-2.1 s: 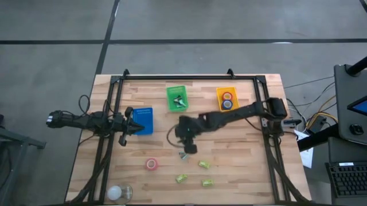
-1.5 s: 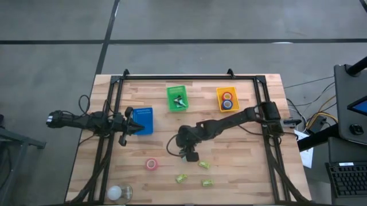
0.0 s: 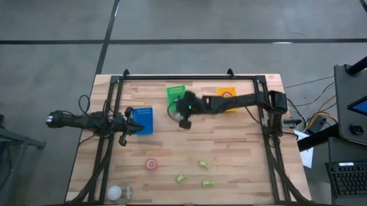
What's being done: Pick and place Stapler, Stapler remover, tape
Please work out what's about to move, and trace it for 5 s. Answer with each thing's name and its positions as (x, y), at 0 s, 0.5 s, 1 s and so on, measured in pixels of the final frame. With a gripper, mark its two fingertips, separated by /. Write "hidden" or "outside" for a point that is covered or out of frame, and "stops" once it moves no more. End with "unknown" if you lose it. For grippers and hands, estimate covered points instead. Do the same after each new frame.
metal staple remover: (179, 116) (178, 101) (178, 102) stops
robot's left gripper: (144, 128)/(144, 129) (144, 128)/(144, 129) (144, 128)/(144, 129) (144, 128)/(144, 129) (144, 128)/(144, 129) (144, 128)/(144, 129) (144, 128)/(144, 129) (144, 128)/(144, 129) (144, 128)/(144, 129) (144, 128)/(144, 128) (136, 119)/(136, 119)
robot's right gripper: (177, 112)/(177, 112) (181, 95)/(181, 95) (179, 99)/(180, 98) (182, 124)/(182, 120) (205, 155)/(205, 151) (213, 171)/(212, 165) (212, 187)/(210, 177) (213, 185)/(211, 175) (209, 187)/(207, 178) (209, 184)/(209, 180) (207, 184)/(206, 179)

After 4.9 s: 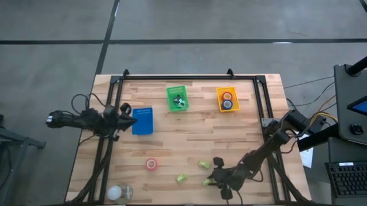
small green staple box: (208, 182) (206, 177) (206, 165) (206, 157) (207, 154) (208, 150) (207, 145) (204, 140) (203, 136) (201, 134) (200, 132)
robot's left gripper: (138, 120)/(138, 121) (144, 121)/(144, 121) (155, 121)/(154, 122) (175, 123)/(175, 127) (190, 129)/(189, 133) (190, 129)/(190, 134) (190, 128)/(190, 133) (190, 126)/(190, 130) stops
robot's right gripper: (208, 184)/(207, 180) (205, 180)/(204, 176) (207, 167)/(207, 162) (207, 158)/(207, 153) (208, 155)/(208, 151) (208, 153)/(209, 148) (207, 147)/(208, 142) (205, 141)/(205, 137) (203, 138)/(204, 133) (203, 137)/(204, 133) (201, 135)/(202, 131)

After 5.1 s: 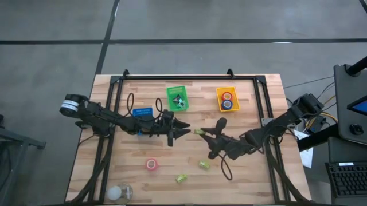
small green staple box: (200, 132) (194, 131) (192, 130) (192, 130) hidden hidden (148, 118) hidden hidden hidden hidden
robot's left gripper: (190, 124)/(191, 129) (191, 125)/(191, 130) (191, 126)/(191, 131) (191, 128)/(191, 129) (188, 125)/(188, 126) (149, 108)/(150, 109) (145, 115)/(147, 116) (145, 113)/(148, 115) (160, 107)/(164, 111) (164, 107)/(168, 111) (164, 107)/(168, 111)
robot's right gripper: (200, 134)/(201, 130) (195, 133)/(196, 129) (193, 132)/(194, 127) (192, 134)/(193, 129) (195, 135)/(197, 126) (201, 136)/(203, 127) (201, 136)/(202, 127) (202, 142)/(203, 133) (207, 162)/(206, 153) (206, 170)/(206, 159) (206, 168)/(206, 161)

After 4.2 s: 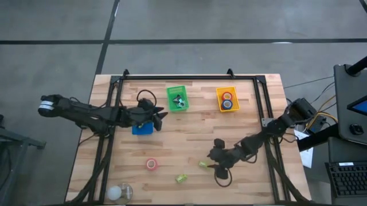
small green staple box: (204, 165) (204, 162) (203, 159) (202, 157) (195, 145) (190, 139) (188, 138) (173, 132) (148, 122) (142, 121) (141, 123)
robot's left gripper: (163, 107)/(167, 111) (164, 107)/(168, 111) (166, 109)/(170, 113) (181, 124)/(182, 130) (186, 133)/(186, 141) (188, 135)/(187, 142) (188, 137)/(188, 139) (175, 129)/(175, 132) (143, 113)/(145, 115) (144, 115)/(145, 115) (159, 134)/(160, 138)
robot's right gripper: (208, 166)/(207, 157) (205, 170)/(206, 159) (205, 166)/(205, 161) (199, 158)/(198, 156) (195, 145)/(195, 143) (192, 139)/(192, 138) (191, 139)/(191, 137) (192, 141)/(193, 136) (192, 142)/(193, 135) (192, 145)/(193, 138) (192, 155)/(191, 148)

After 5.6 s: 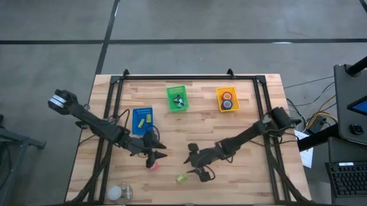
small green staple box: (181, 179) (181, 179) (181, 177) (183, 164) (183, 145) (181, 143) (180, 143) (178, 148) (176, 153) (175, 154) (175, 157)
robot's left gripper: (167, 149)/(167, 156) (168, 149)/(168, 156) (168, 148)/(169, 156) (169, 142)/(171, 148) (175, 141)/(178, 146) (179, 141)/(181, 147) (181, 142)/(181, 143) (174, 135)/(175, 137) (165, 131)/(165, 131) stops
robot's right gripper: (187, 172)/(184, 164) (185, 184)/(180, 173) (184, 178)/(183, 174) (185, 165)/(184, 160) (184, 146)/(184, 142) (184, 143)/(184, 139) (184, 143)/(184, 138) (188, 145)/(189, 136) (184, 161)/(183, 151) (179, 163)/(178, 150) (178, 161)/(178, 152)

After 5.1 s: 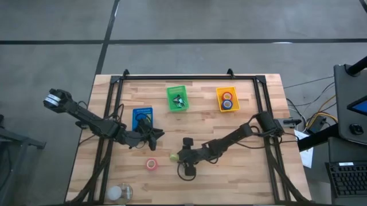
small green staple box: (175, 157) (175, 154) (175, 147) (174, 143) (172, 140) (170, 138) (161, 132) (152, 126) (145, 122) (146, 125) (147, 128)
robot's left gripper: (163, 131)/(165, 133) (163, 131)/(165, 133) (166, 135)/(167, 136) (166, 134)/(167, 136) (167, 134)/(169, 138) (170, 135)/(172, 140) (172, 138)/(172, 139) (169, 135)/(169, 136) (142, 119)/(143, 120) (141, 122)/(143, 124) (153, 133)/(156, 138)
robot's right gripper: (178, 160)/(178, 153) (178, 158)/(177, 154) (177, 149)/(177, 145) (176, 143)/(177, 139) (175, 141)/(175, 137) (174, 141)/(174, 136) (172, 141)/(172, 137) (177, 143)/(177, 133) (181, 145)/(182, 136) (181, 145)/(182, 136) (183, 147)/(184, 138)

